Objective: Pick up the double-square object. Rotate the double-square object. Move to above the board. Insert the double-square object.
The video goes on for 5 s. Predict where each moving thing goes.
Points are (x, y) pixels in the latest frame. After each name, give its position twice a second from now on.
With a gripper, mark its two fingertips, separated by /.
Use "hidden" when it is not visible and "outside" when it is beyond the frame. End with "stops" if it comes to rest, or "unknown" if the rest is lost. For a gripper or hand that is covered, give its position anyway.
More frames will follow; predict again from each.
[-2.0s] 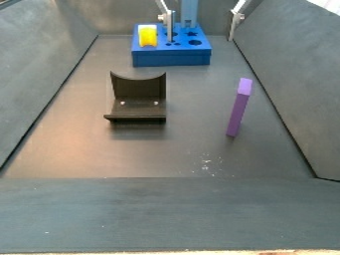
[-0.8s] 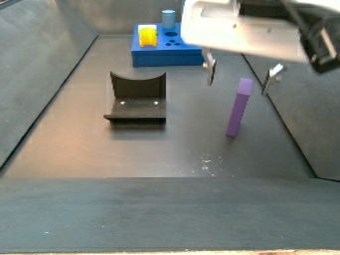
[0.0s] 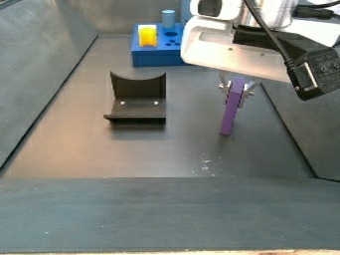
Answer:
purple double-square peg: (232, 105) (233, 104) (236, 102) (233, 76) (235, 46) (238, 14) (241, 4) (244, 4) (246, 3) (247, 3) (247, 7)
gripper: (223, 101)/(242, 105) (223, 100)/(243, 105) (226, 97)/(246, 102) (224, 69)/(243, 73) (225, 36)/(245, 40) (229, 4)/(251, 7) outside outside outside outside outside

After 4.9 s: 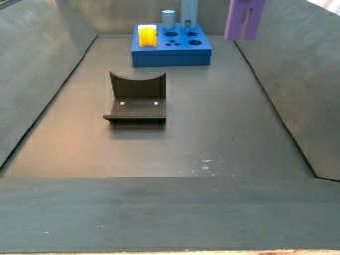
purple double-square peg: (248, 3) (245, 24) (239, 49) (233, 70) (230, 83) stops
gripper: outside (236, 15)/(242, 22) (230, 43)/(235, 51) (225, 64)/(230, 73) (222, 76)/(226, 86) (221, 62)/(230, 82) (224, 43)/(239, 61) (219, 44)/(245, 62) (214, 46)/(250, 60) (211, 48)/(252, 57) (210, 51)/(252, 54)

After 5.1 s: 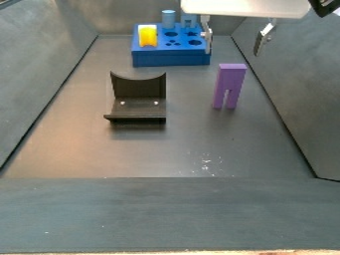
purple double-square peg: (229, 85) (229, 85) (229, 85) (227, 82) (234, 62) (243, 38) (252, 10) (258, 0) hidden hidden hidden
gripper: (210, 51)/(252, 54) (210, 62)/(250, 62) (207, 79)/(245, 79) (217, 81)/(234, 82) (224, 62)/(242, 63) (232, 35)/(252, 36) (242, 3)/(264, 4) outside outside outside outside

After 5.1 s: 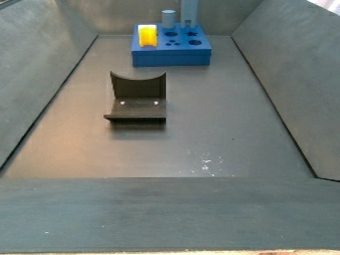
purple double-square peg: hidden hidden hidden hidden (169, 0) (165, 2) (158, 5) (151, 10) (145, 13) (143, 14) (147, 18)
gripper: outside outside outside outside outside outside (151, 8)/(163, 8) (146, 5)/(158, 5) (137, 13)/(149, 13) (138, 14)/(150, 14) (141, 16)/(153, 16)

